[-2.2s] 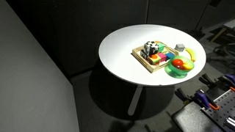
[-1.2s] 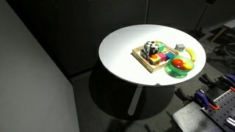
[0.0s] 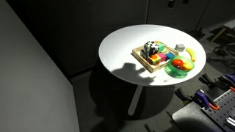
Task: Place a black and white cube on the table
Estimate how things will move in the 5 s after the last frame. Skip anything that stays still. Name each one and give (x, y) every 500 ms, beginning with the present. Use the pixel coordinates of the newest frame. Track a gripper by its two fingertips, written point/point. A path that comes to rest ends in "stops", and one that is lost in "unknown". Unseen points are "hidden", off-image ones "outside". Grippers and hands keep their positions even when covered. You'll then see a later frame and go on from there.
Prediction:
gripper: (185, 4)/(171, 8) (184, 8)/(171, 11) (184, 9)/(171, 12) (179, 18)/(166, 21) (170, 24)/(158, 27) (165, 30)/(153, 32) (166, 34)/(155, 37) (165, 38)/(153, 41) (163, 40)/(152, 44) stops

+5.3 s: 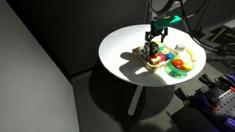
black and white patterned cube: (151, 48) (151, 48) (152, 49) (151, 50) (150, 52) (149, 53) (148, 54) (147, 54) (146, 56) (143, 59) (141, 62)
gripper: (161, 42)/(150, 46) (160, 44)/(149, 48) (158, 45)/(150, 48) (154, 48)/(152, 48) (153, 48)/(152, 49) (152, 51)/(151, 52) (151, 51)/(150, 52) (151, 51)/(150, 52) (149, 53)/(148, 54) (146, 58)/(145, 58) (144, 59)/(143, 60)

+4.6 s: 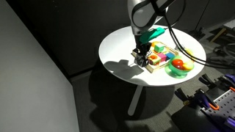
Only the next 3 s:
black and white patterned cube: (142, 60) (141, 62) (139, 67) (139, 69) stops
gripper: (145, 58)/(144, 59) (144, 59)/(142, 61) (147, 57)/(139, 61) (147, 54)/(137, 60) (147, 50)/(136, 55) (151, 46)/(141, 51) (160, 43)/(149, 48)

